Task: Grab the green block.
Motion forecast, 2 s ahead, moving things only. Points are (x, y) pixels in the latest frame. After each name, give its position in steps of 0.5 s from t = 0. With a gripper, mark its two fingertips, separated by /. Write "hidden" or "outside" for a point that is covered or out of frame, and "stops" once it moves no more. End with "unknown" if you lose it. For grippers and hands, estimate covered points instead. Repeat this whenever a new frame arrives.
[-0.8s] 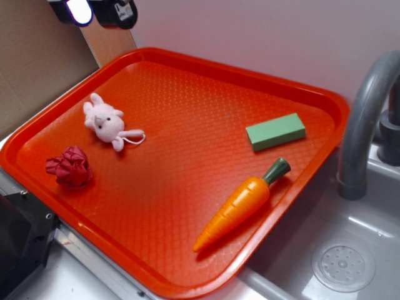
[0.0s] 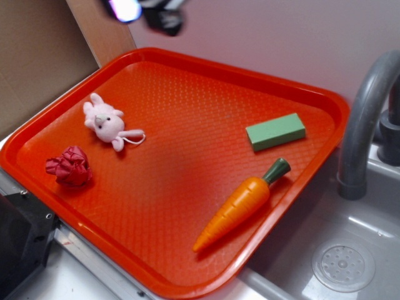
green block: (276, 132) (276, 132) (275, 131) (276, 132) (268, 127)
robot's right gripper: (141, 22)/(175, 30) (241, 34)/(271, 60) (277, 92)/(304, 124) (283, 122)/(306, 154) (282, 126)/(300, 151)

